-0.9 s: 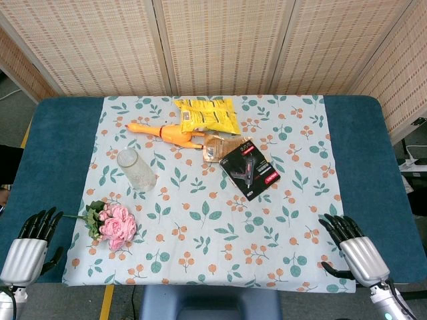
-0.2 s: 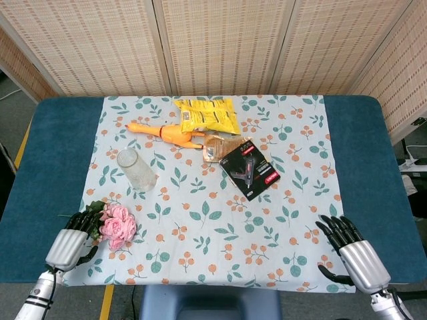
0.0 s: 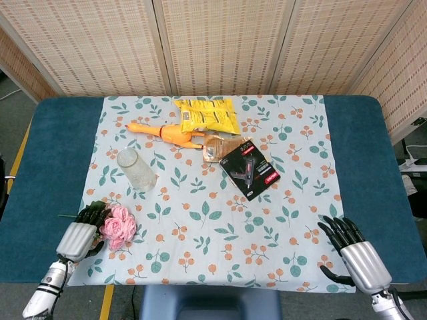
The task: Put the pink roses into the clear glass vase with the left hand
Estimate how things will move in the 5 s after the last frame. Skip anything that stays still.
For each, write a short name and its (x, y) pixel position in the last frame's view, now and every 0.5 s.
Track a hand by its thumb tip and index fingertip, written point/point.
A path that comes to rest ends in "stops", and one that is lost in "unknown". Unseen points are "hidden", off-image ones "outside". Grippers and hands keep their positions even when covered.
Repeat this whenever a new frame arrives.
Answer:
pink rose bouquet: (109, 224) (111, 225) (113, 224) (65, 186) (54, 131) (84, 111) (103, 118) (118, 143) (130, 156) (116, 160) (128, 162)
left robot hand: (103, 242)/(110, 210) (105, 236)/(114, 207) (107, 232)/(111, 210) (72, 200)/(70, 184) (68, 152)/(65, 138) (94, 136)/(91, 121) (111, 141)/(108, 126) (121, 161)/(119, 141) (131, 179)/(128, 129) (122, 183)/(124, 155) (129, 186)/(126, 132)
right robot hand: (320, 267)/(318, 223) (320, 268)/(316, 225) (320, 267)/(317, 223) (320, 266)/(317, 222) (323, 262)/(320, 219) (324, 258)/(323, 216) (327, 257)/(327, 214) stops

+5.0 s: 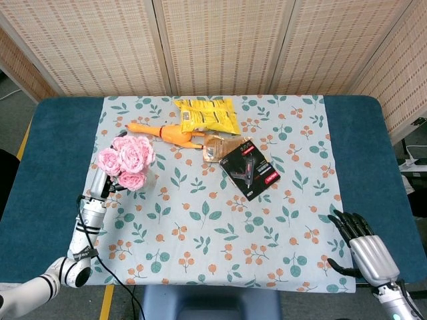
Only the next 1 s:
left robot hand: (129, 187)/(126, 133) (132, 178)/(123, 127) (113, 198)/(103, 156)

